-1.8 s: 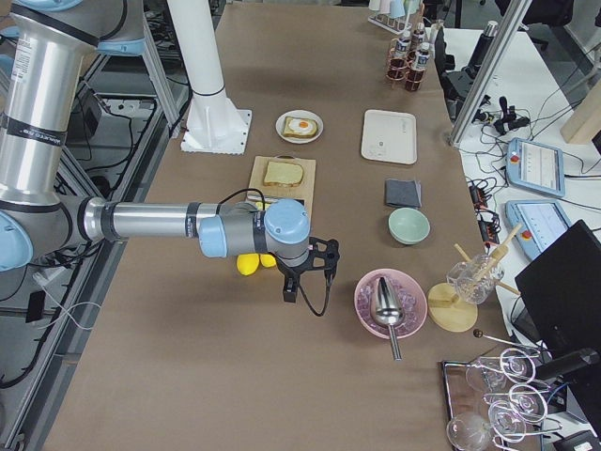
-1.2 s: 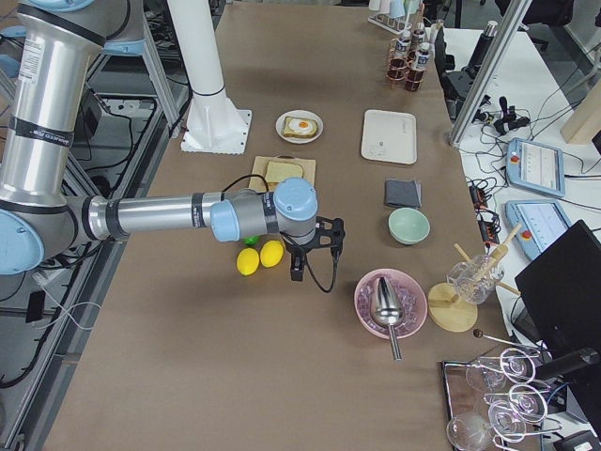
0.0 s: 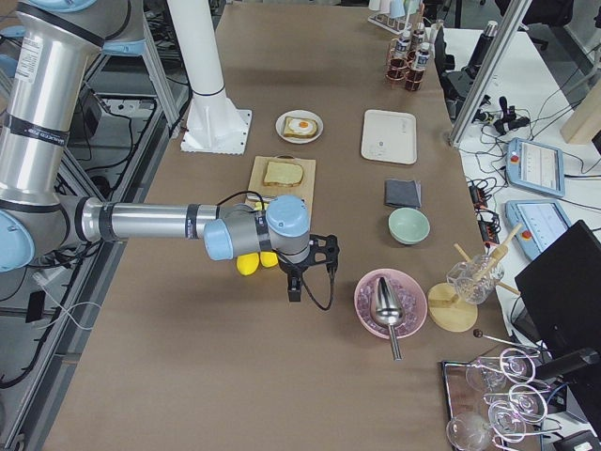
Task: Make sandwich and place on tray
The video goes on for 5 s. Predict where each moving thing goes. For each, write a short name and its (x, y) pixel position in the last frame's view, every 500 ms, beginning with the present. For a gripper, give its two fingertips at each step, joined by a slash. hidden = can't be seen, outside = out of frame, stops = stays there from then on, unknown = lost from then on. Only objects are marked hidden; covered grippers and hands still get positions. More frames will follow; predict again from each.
robot's right gripper: (298, 265)/(297, 295) (302, 265)/(302, 296) (303, 265)/(301, 297) (302, 269)/(299, 301) (304, 262)/(303, 294) (310, 236)/(307, 266) (319, 198)/(315, 223) (312, 170)/(308, 190) (298, 157)/(294, 174) (289, 167)/(285, 183) (284, 174)/(281, 188)

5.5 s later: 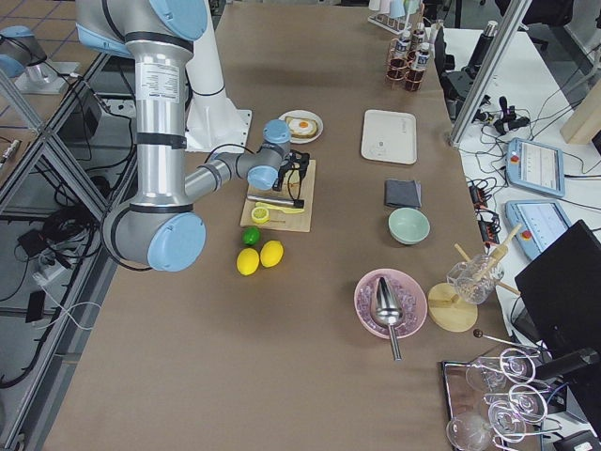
plain bread slice: (284, 174) (284, 169) (289, 155) (299, 130) (301, 122) stops
robot's left gripper: outside outside outside outside outside outside outside outside outside (333, 6)/(333, 11) (332, 36)/(330, 42)
robot's right gripper: (282, 176)/(279, 189) (280, 181)/(280, 183) (289, 160)/(289, 162) (300, 133)/(300, 134) (295, 120)/(295, 121) (297, 122)/(297, 123) (297, 124)/(297, 126) (296, 122)/(295, 130) (308, 118)/(304, 138) (323, 128)/(318, 148) (321, 154)/(318, 176)

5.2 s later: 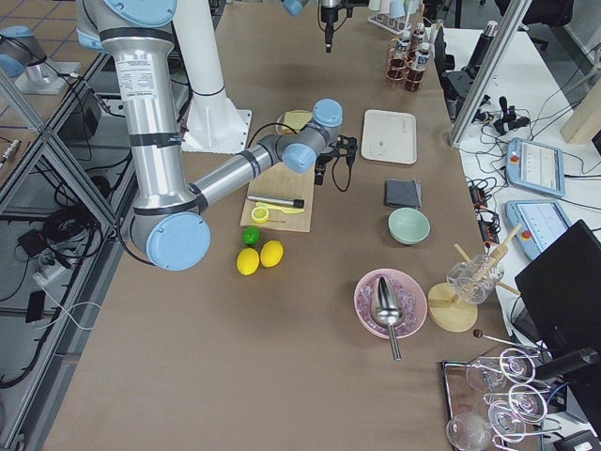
plain bread slice: (299, 123) (299, 123) (299, 123) (299, 123) (299, 123) (299, 123) (301, 121) (307, 117) (312, 113) (340, 113) (374, 113)
round white plate: (300, 127) (300, 127) (300, 127) (300, 127) (300, 127) (300, 127) (302, 125) (307, 122) (312, 119) (340, 119) (374, 119)
bread slice with fried egg: (300, 127) (300, 127) (300, 127) (300, 127) (300, 127) (300, 127) (302, 125) (307, 122) (312, 118) (340, 118) (374, 119)
robot's left gripper: (329, 45)/(328, 51) (313, 74)/(314, 82) (303, 90)/(304, 100) (307, 102)/(307, 110) (304, 108)/(304, 112) (301, 111)/(301, 114) (301, 112)/(301, 112) (304, 111)/(304, 111) (309, 105)/(309, 106) (340, 98)/(340, 98) (374, 98)/(374, 98)
robot's right gripper: (321, 161)/(318, 183) (319, 178)/(318, 201) (318, 184)/(317, 208) (315, 184)/(314, 209) (315, 185)/(314, 209) (315, 186)/(314, 210) (315, 187)/(314, 211) (317, 186)/(315, 211) (316, 184)/(314, 209) stops

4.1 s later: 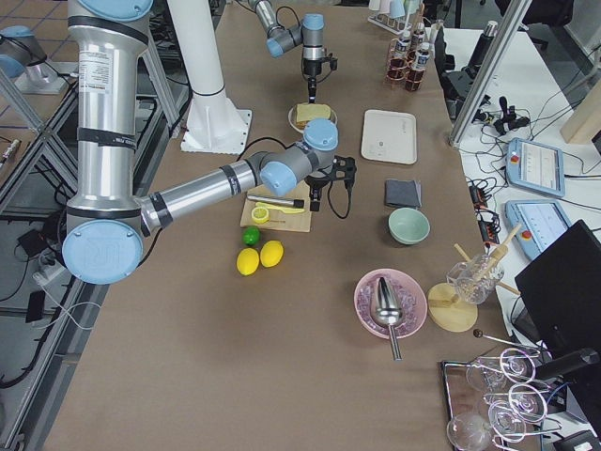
plain bread slice: (313, 112) (347, 113) (381, 114) (391, 120) (395, 125) stops
round white plate: (313, 118) (347, 119) (381, 119) (392, 125) (396, 130) stops
bread slice with fried egg: (313, 117) (347, 118) (381, 119) (392, 125) (396, 130) stops
robot's left gripper: (312, 103)/(312, 104) (348, 98)/(348, 98) (378, 100)/(378, 101) (390, 108)/(390, 108) (390, 112)/(390, 112) (389, 112)/(390, 113) (389, 92)/(392, 97) (378, 63)/(380, 67) (369, 23)/(367, 29) outside outside
robot's right gripper: (316, 183)/(314, 208) (315, 181)/(313, 206) (315, 180)/(313, 206) (315, 180)/(313, 206) (315, 182)/(313, 207) (314, 185)/(311, 211) (316, 188)/(313, 214) (319, 206)/(318, 233) (319, 248)/(321, 277) (312, 283)/(315, 315) (308, 288)/(312, 321)

